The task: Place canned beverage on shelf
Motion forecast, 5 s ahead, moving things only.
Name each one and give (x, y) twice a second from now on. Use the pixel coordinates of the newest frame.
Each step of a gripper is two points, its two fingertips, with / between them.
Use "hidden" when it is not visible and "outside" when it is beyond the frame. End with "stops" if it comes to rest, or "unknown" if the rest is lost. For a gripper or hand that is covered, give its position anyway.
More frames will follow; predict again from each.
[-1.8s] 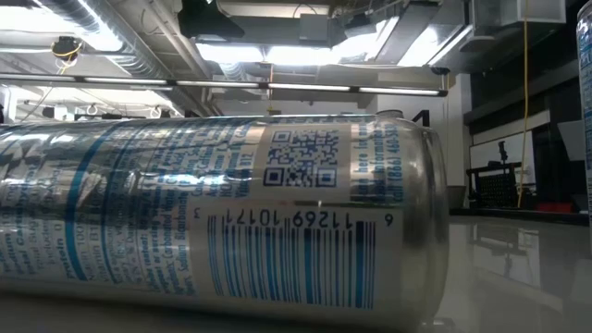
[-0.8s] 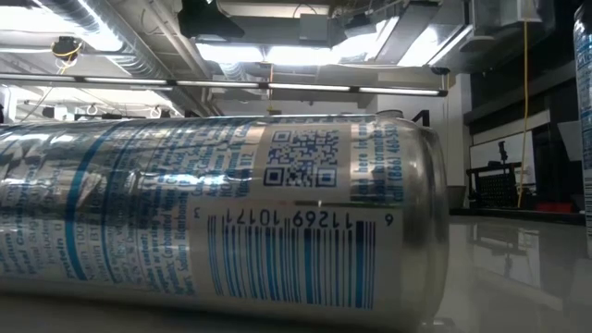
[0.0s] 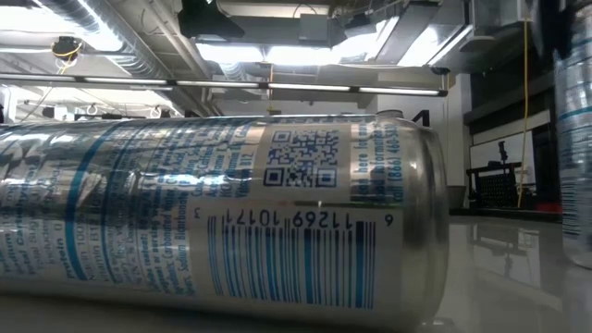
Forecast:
blue and silver Red Bull can: (581, 139) (477, 146) (373, 153) (365, 169) (356, 171) (346, 171) stops
robot's left gripper: (245, 35)/outside (245, 35)/outside (245, 35)/outside (238, 25)/(244, 0) (238, 25)/(244, 0) (238, 26)/(244, 1) (238, 26)/(243, 1) (239, 24)/outside stops
robot's right gripper: outside/(553, 64) (475, 89)/(419, 96) (366, 120)/(360, 125) (342, 131)/(354, 137) (332, 127)/(348, 136) (321, 112)/(334, 123) (331, 108)/(326, 119) (338, 111)/(321, 117) (355, 113)/(335, 120) (358, 106)/(339, 115) (360, 121)/(341, 125)

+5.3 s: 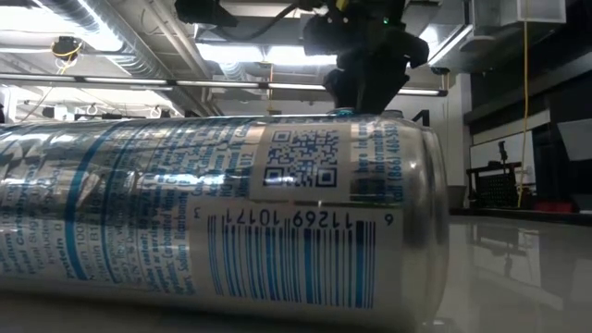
blue and silver Red Bull can: (350, 171) (350, 171) (339, 169) (314, 145) (290, 89) (292, 88) (303, 118) (302, 144) hidden hidden hidden
robot's left gripper: (239, 24)/outside (239, 24)/outside (217, 3)/outside (175, 19)/outside (180, 44)/(165, 11) (181, 53)/(173, 21) (179, 58)/(178, 30) stops
robot's right gripper: (357, 136)/(340, 139) (357, 141)/(340, 143) (338, 136)/(328, 138) (320, 123)/(313, 126) (280, 56)/(284, 68) (308, 65)/(312, 71) (309, 101)/(313, 104) (305, 128)/(309, 130) (300, 133)/(305, 135) (292, 129)/(298, 131) (294, 122)/(300, 124)

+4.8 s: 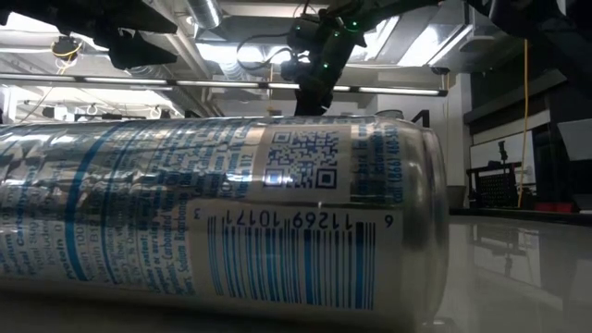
robot's left gripper: (178, 59)/(178, 32) (179, 59)/(178, 31) (179, 59)/(178, 31) (179, 59)/(178, 31) (178, 59)/(178, 31) (178, 60)/(178, 31) (178, 53)/(180, 8) (180, 55)/(180, 9) (180, 56)/(180, 9) (178, 55)/(171, 3) (174, 59)/(163, 6)
robot's right gripper: (293, 129)/(299, 131) (301, 98)/(307, 101) (325, 95)/(330, 102) (329, 135)/(334, 140) (303, 142)/(310, 145) (302, 141)/(309, 144) (313, 131)/(319, 135) (322, 102)/(329, 110) (316, 47)/(323, 73) outside outside

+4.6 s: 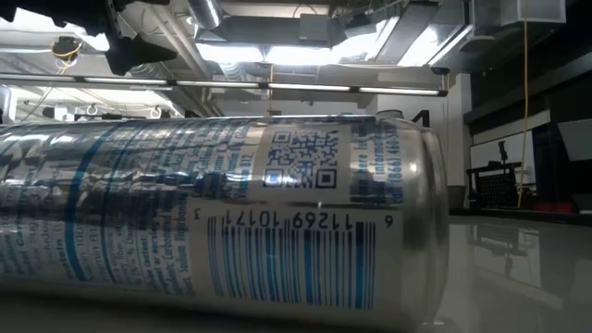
blue and silver Red Bull can: (199, 215) (199, 215) (199, 215) (166, 220) (157, 220) (152, 220) (130, 137) hidden hidden (234, 24) (230, 23)
robot's left gripper: (178, 56)/(171, 5) (174, 59)/(163, 6) (173, 60)/(163, 7) (173, 60)/(163, 8) (171, 64)/(161, 12) (170, 67)/(160, 16) (170, 67)/(161, 17) (171, 54)/outside (172, 51)/outside (177, 30)/outside (191, 39)/outside
robot's right gripper: outside outside/(269, 1) (219, 33)/(276, 120) (167, 143)/(259, 199) (185, 293)/(268, 269) (189, 286)/(263, 269) (155, 215)/(243, 233) outside/(211, 59) outside (262, 41)/(282, 22) (254, 52)/(273, 34)

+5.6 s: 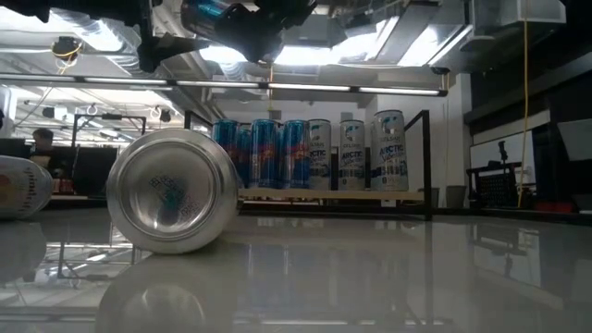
blue and silver Red Bull can: (225, 23) (225, 23) (225, 26) (224, 26) (222, 26) (222, 27) (226, 29) (231, 30) (235, 29) stops
robot's left gripper: (211, 44)/outside (216, 45)/outside (215, 45)/(219, 0) (215, 45)/(219, 0) (215, 41)/(219, 5) (215, 38)/(218, 2) (213, 46)/outside (212, 48)/outside (212, 49)/(216, 2) (213, 46)/(216, 9) (213, 44)/(216, 11)

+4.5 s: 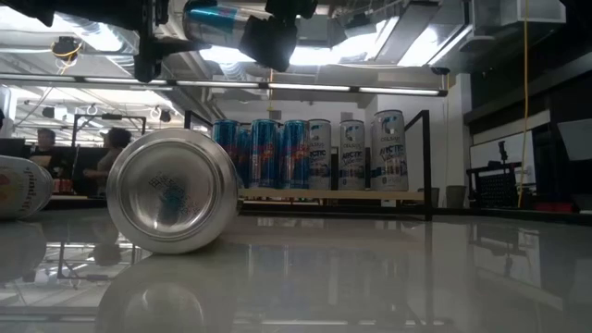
blue and silver Red Bull can: (235, 28) (235, 29) (236, 30) (235, 32) (237, 35) (244, 33) (257, 38) (240, 85) (221, 125) (219, 140) (218, 149)
robot's left gripper: (213, 46)/(216, 8) (213, 44)/(216, 11) (213, 44)/(216, 12) (213, 45)/(216, 12) (216, 43)/(220, 13) (220, 47)/(224, 21) (248, 38)/(255, 17) (232, 80)/(235, 67) (218, 111)/(217, 104) (218, 126)/(216, 123) (217, 131)/(215, 128)
robot's right gripper: (263, 52)/(275, 26) (263, 53)/(274, 27) (261, 54)/(272, 28) (255, 64)/(272, 26) (262, 48)/(286, 13) (338, 50)/(360, 22) (393, 70)/(410, 45) (413, 87)/(430, 74) (369, 91)/(374, 96) (366, 94)/(370, 100) (366, 94)/(370, 100)

